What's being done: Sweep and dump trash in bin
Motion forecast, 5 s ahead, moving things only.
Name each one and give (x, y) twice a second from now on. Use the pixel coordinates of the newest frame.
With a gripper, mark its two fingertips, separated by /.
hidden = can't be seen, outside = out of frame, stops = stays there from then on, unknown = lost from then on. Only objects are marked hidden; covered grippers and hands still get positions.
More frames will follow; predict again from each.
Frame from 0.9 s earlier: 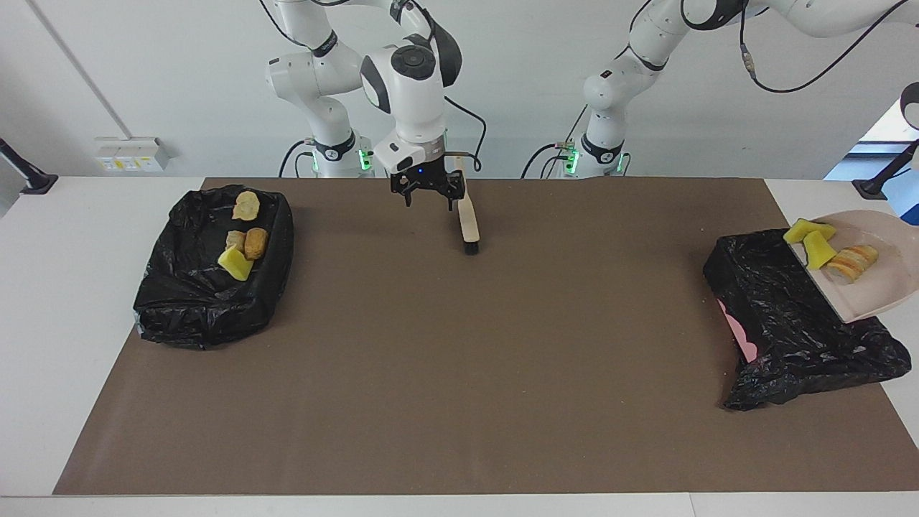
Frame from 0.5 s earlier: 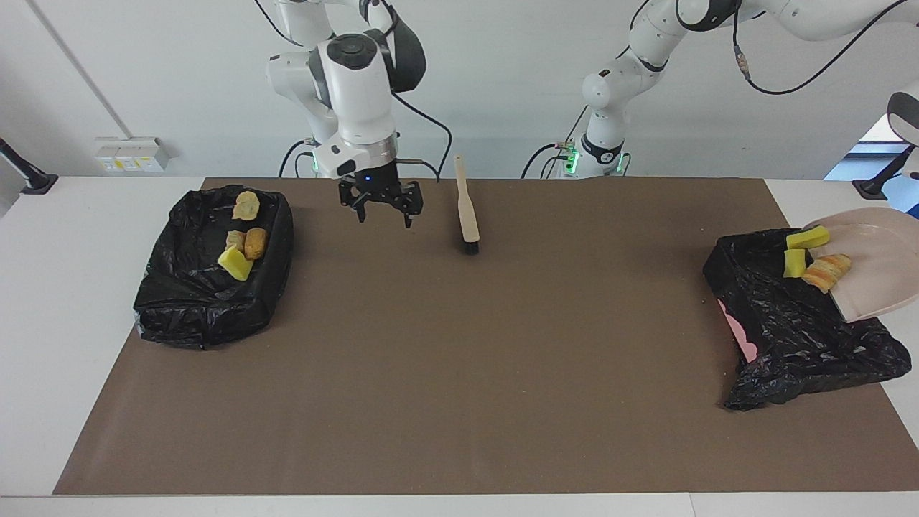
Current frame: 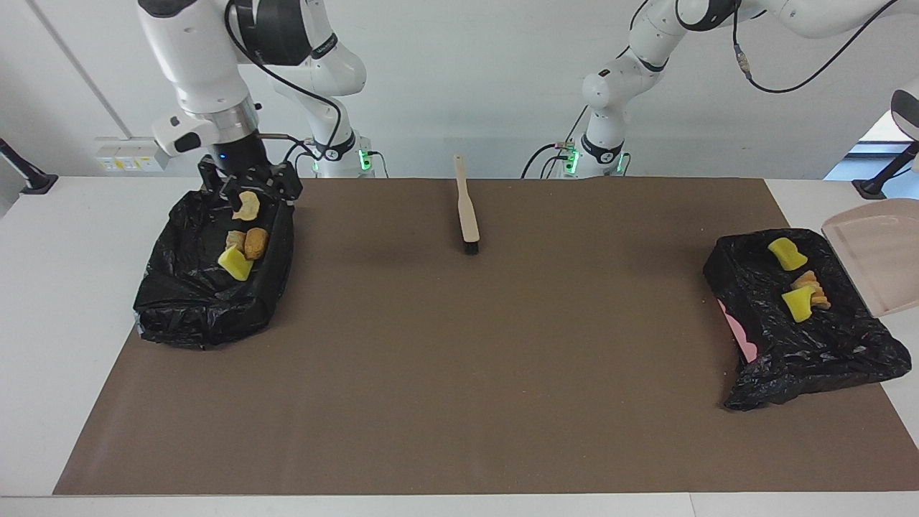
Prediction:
beige dustpan: (886, 254) (859, 264) (734, 308) (633, 336) (558, 353) (517, 359) (490, 355) (478, 350) stops
robot's left gripper: outside outside (787, 251)/(802, 261) (637, 274)/(653, 280) (551, 288)/(566, 291) (501, 299)/(515, 300) (480, 303)/(494, 304) (469, 298)/(490, 299) (504, 286)/(546, 284) (580, 230)/(629, 229) (654, 159)/(708, 162)
robot's right gripper: (241, 208)/(289, 213) (180, 158)/(231, 161) (178, 163)/(230, 166) (183, 168)/(235, 170) (185, 170)/(236, 172) (192, 171)/(244, 172) stops

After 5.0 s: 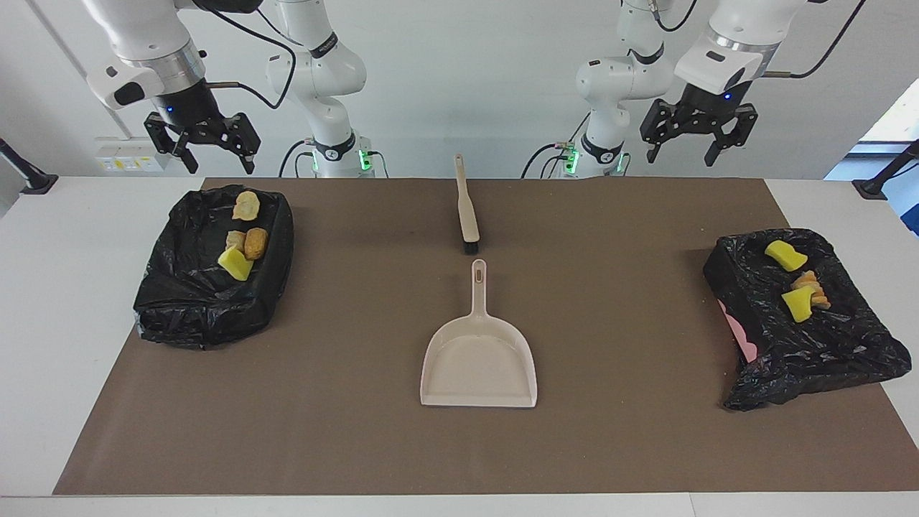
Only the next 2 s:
robot's left gripper: (652, 161)/(705, 163) (668, 155)/(723, 158) (680, 152)/(734, 154) (710, 164)/(763, 165) (718, 161)/(772, 163)

